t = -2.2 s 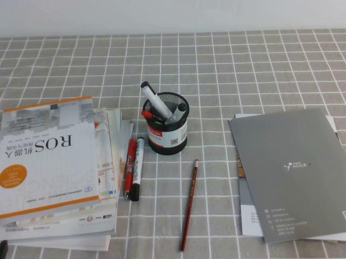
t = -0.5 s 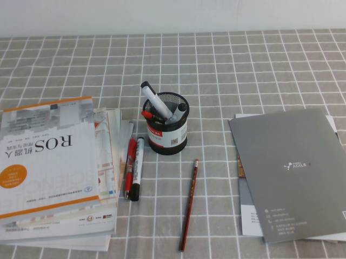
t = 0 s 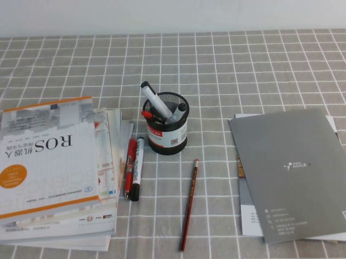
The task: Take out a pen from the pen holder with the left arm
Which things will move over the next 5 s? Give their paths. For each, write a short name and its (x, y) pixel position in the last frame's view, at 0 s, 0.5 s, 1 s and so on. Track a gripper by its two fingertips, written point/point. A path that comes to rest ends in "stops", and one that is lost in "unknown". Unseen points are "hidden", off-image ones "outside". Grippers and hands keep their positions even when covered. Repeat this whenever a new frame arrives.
black robot gripper: outside outside (41, 144)/(48, 147) (45, 123)/(56, 125) (95, 95)/(118, 101) (108, 95)/(132, 101) (120, 81)/(142, 85) (131, 85)/(152, 88) (138, 91)/(156, 94) (145, 86)/(155, 88) (148, 84)/(156, 87)

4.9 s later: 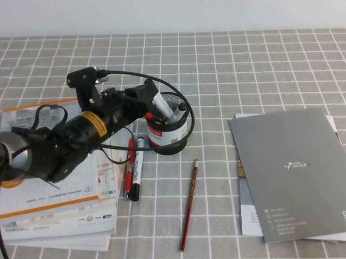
white paint marker: (164, 107) (169, 104) (159, 82) (119, 63) (103, 105) (114, 143) (125, 155) (137, 166) (157, 168) stops
black robot gripper: (147, 84)/(155, 87) (153, 78)/(160, 80) (147, 51)/(156, 54) (106, 20)/(118, 22) (93, 59)/(104, 66) (109, 97)/(117, 109) (125, 105)/(128, 121) (138, 110)/(136, 129) (134, 107)/(134, 126) outside outside

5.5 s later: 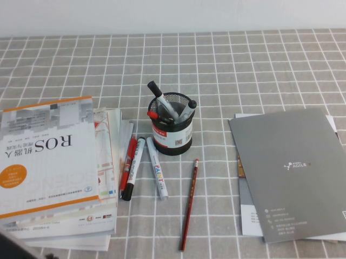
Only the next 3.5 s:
black robot gripper: outside outside (13, 227)/(20, 229) (4, 226)/(11, 228) (4, 232)/(11, 234) (1, 239)/(5, 239) outside outside

